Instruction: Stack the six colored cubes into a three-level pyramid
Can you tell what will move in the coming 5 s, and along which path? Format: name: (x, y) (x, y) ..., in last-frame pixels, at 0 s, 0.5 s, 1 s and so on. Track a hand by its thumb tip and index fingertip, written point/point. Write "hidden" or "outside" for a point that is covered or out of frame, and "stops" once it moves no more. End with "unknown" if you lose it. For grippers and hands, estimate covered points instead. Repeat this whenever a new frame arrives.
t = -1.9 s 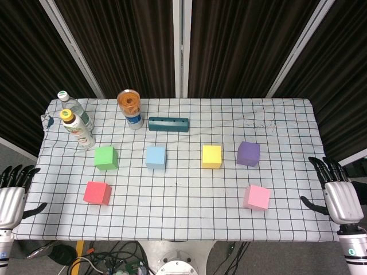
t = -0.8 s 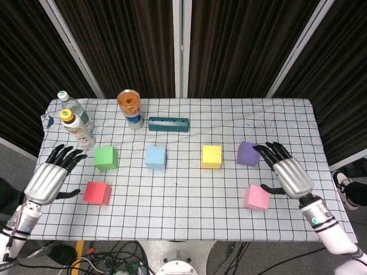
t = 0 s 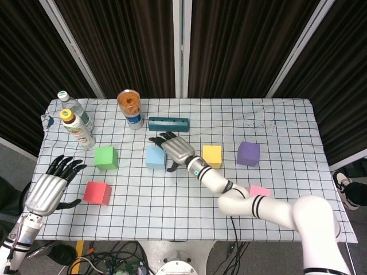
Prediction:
light blue cube: (156, 158) (156, 156) (173, 161) (178, 163) stops
green cube: (106, 158) (106, 158) (106, 158) (106, 158) (106, 158) (106, 158) (107, 158) (116, 157) (142, 158) (153, 161) (158, 161)
left robot hand: (81, 201)/(87, 166) (76, 201)/(80, 166) (78, 202)/(84, 167) (81, 199)/(87, 164) (92, 186)/(100, 152) (100, 173)/(108, 140) (103, 171)/(110, 141) (112, 168)/(118, 143) (137, 167)/(145, 143) (149, 170)/(157, 146) (154, 170)/(162, 146)
right robot hand: (167, 170)/(149, 139) (159, 166)/(144, 136) (175, 171)/(162, 141) (184, 172)/(171, 143) (228, 167)/(218, 133) (268, 169)/(263, 132) (273, 172)/(270, 134) (277, 172)/(275, 133) (281, 172)/(281, 134) (283, 172)/(283, 134) (286, 172)/(287, 134)

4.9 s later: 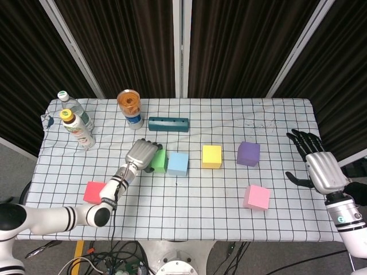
left robot hand: (153, 170)/(162, 146) (157, 171)/(165, 147) (158, 172)/(166, 148) (158, 172)/(167, 148) (158, 173)/(170, 146) (158, 174)/(172, 143) (159, 174)/(173, 142) (161, 174)/(175, 142) (147, 173)/(160, 139) (138, 169)/(151, 135) (145, 166)/(161, 134)
right robot hand: (286, 172)/(287, 134) (288, 172)/(288, 134) (289, 172)/(291, 133) (290, 172)/(291, 133) (282, 174)/(281, 136) (277, 175)/(274, 137) (280, 175)/(278, 137) (282, 175)/(281, 137) (274, 175)/(271, 138) (263, 174)/(259, 137) (264, 172)/(260, 136)

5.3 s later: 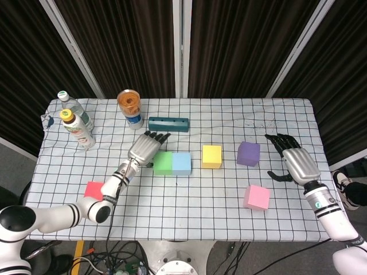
yellow cube: (212, 157) (212, 157) (212, 157) (212, 157) (209, 158) (203, 162) (199, 163) stops
left robot hand: (153, 164)/(170, 134) (152, 163)/(168, 132) (123, 167)/(135, 130) (112, 174)/(122, 136) (110, 176)/(119, 138) (110, 176)/(118, 138) (109, 177)/(117, 138) (109, 177)/(118, 139) (109, 176)/(117, 138) (87, 180)/(93, 142) (81, 200)/(87, 164)
right robot hand: (268, 172)/(265, 135) (266, 172)/(263, 136) (235, 169)/(227, 134) (215, 166)/(207, 134) (208, 166)/(201, 135) (203, 170)/(194, 139) (198, 172)/(189, 142) (197, 173)/(188, 143) (198, 174)/(188, 144) (237, 166)/(233, 131) (276, 168)/(278, 130)

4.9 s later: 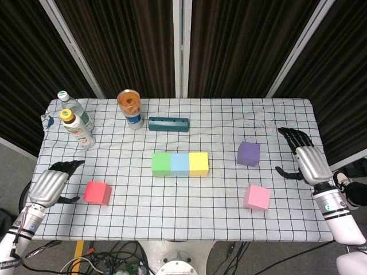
red cube: (97, 193) (97, 193) (99, 191) (122, 171) (151, 159) (162, 155) (162, 156) (162, 156) (166, 156) (170, 156) (170, 157)
left robot hand: (79, 198)/(84, 162) (90, 211)/(99, 176) (94, 203)/(101, 177) (117, 182)/(124, 157) (147, 170)/(154, 144) (158, 166)/(167, 138) (154, 168)/(169, 136) (151, 163)/(167, 137) (158, 166)/(169, 140) (162, 166)/(173, 140) (162, 167)/(172, 141)
right robot hand: (276, 167)/(278, 129) (278, 170)/(279, 132) (276, 171)/(278, 133) (277, 170)/(280, 132) (282, 171)/(285, 132) (284, 170)/(288, 132) (285, 170)/(290, 131) (286, 170)/(291, 131) stops

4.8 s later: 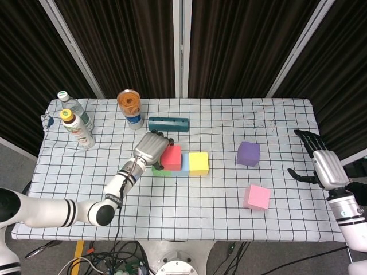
purple cube: (248, 154) (248, 154) (248, 154) (248, 154) (248, 154) (248, 154) (248, 154) (248, 154) (248, 154) (248, 153) (235, 151)
left robot hand: (163, 167)/(173, 142) (161, 167)/(171, 141) (161, 167)/(170, 142) (160, 167)/(170, 142) (160, 168)/(170, 142) (159, 168)/(171, 139) (158, 170)/(172, 138) (135, 163)/(145, 128) (108, 165)/(113, 130) (91, 173)/(93, 137) (84, 176)/(84, 140)
right robot hand: (288, 170)/(294, 131) (287, 169)/(292, 131) (287, 170)/(293, 131) (287, 170)/(293, 131) (287, 170)/(292, 131) (287, 170)/(293, 131) (288, 170)/(294, 131) (281, 170)/(285, 134) (263, 166)/(264, 131) (250, 162)/(248, 130) (237, 161)/(230, 127)

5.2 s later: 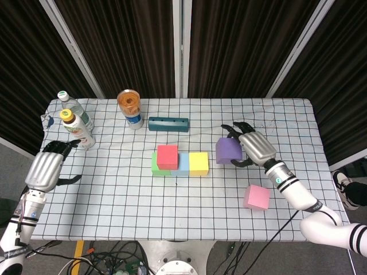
purple cube: (229, 151) (197, 158) (190, 157) stops
left robot hand: (81, 176)/(80, 140) (82, 182)/(83, 147) (79, 184)/(79, 149) (79, 185)/(78, 150) stops
right robot hand: (232, 161)/(222, 125) (201, 166)/(185, 135) (193, 166)/(177, 135) (190, 166)/(176, 134) (190, 166)/(177, 134) (190, 166)/(177, 134) (189, 167)/(175, 135) (190, 166)/(177, 133) (190, 166)/(177, 133) (190, 168)/(178, 135) (196, 168)/(184, 134)

